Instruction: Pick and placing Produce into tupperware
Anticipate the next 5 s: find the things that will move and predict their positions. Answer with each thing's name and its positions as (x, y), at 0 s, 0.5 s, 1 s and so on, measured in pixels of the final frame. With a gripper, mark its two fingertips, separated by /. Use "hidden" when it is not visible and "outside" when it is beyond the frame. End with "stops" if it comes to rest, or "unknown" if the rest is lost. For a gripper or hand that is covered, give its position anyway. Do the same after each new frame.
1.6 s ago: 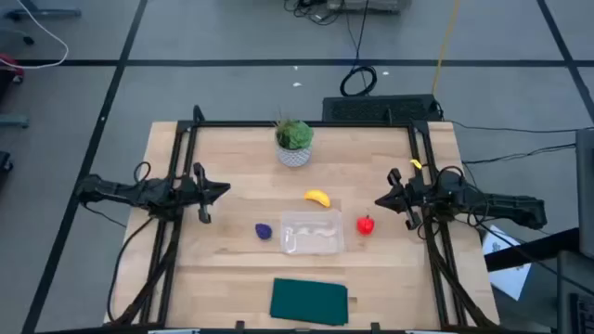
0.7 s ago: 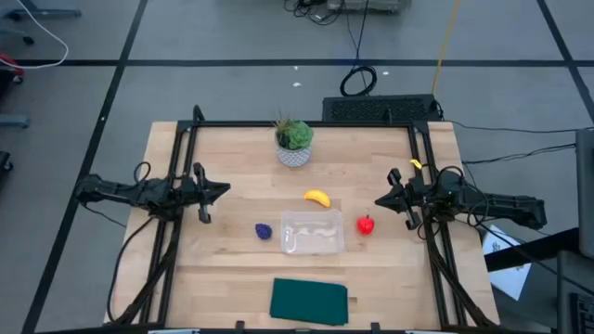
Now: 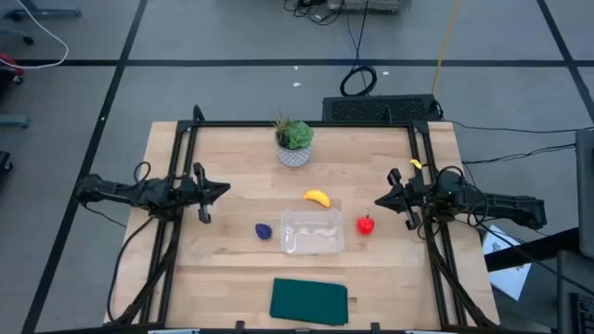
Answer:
robot's left gripper: (230, 186)/(230, 188) (230, 186)/(230, 187) (230, 186)/(230, 188) (230, 185)/(230, 187) (229, 184)/(230, 186) (230, 188)/(230, 190) (234, 191)/(234, 193) (238, 190)/(238, 192) (244, 189)/(244, 191) (245, 185)/(245, 187) (246, 179)/(246, 182)

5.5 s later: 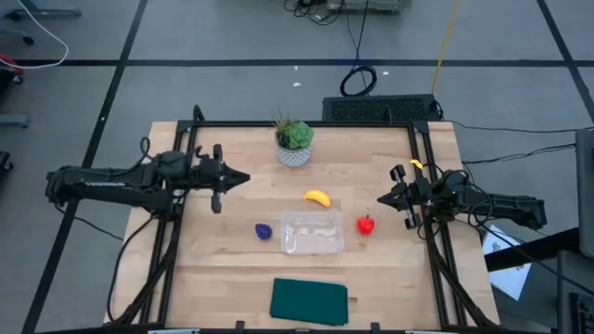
robot's left gripper: (251, 176)/(251, 178) (263, 185)/(263, 187) (268, 189)/(268, 191) (269, 191)/(269, 193) (266, 200)/(265, 202) (266, 206)/(265, 206) (264, 203)/(264, 204) (268, 205)/(267, 206) (268, 209)/(268, 210) (269, 208)/(267, 212) (271, 204)/(266, 216)

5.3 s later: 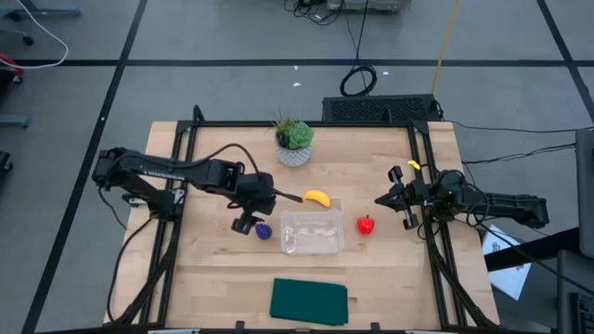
robot's left gripper: (271, 204)/(264, 220) (272, 210)/(265, 225) (273, 215)/(264, 233) (273, 218)/(264, 236) (270, 221)/(262, 239) stops

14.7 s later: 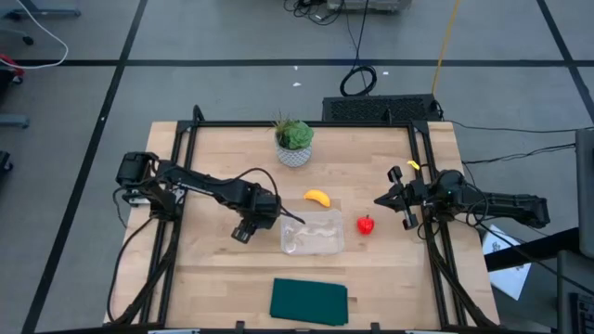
purple toy grapes: hidden hidden hidden hidden hidden (237, 173) (244, 176) (244, 181) (240, 186) stops
robot's left gripper: (263, 216)/(256, 228) (262, 212)/(255, 224) (266, 197)/(261, 212) (261, 187)/(256, 202) (250, 179)/(245, 196) (247, 166)/(245, 183) (255, 170)/(252, 187) (252, 174)/(250, 190) (249, 181)/(247, 197) stops

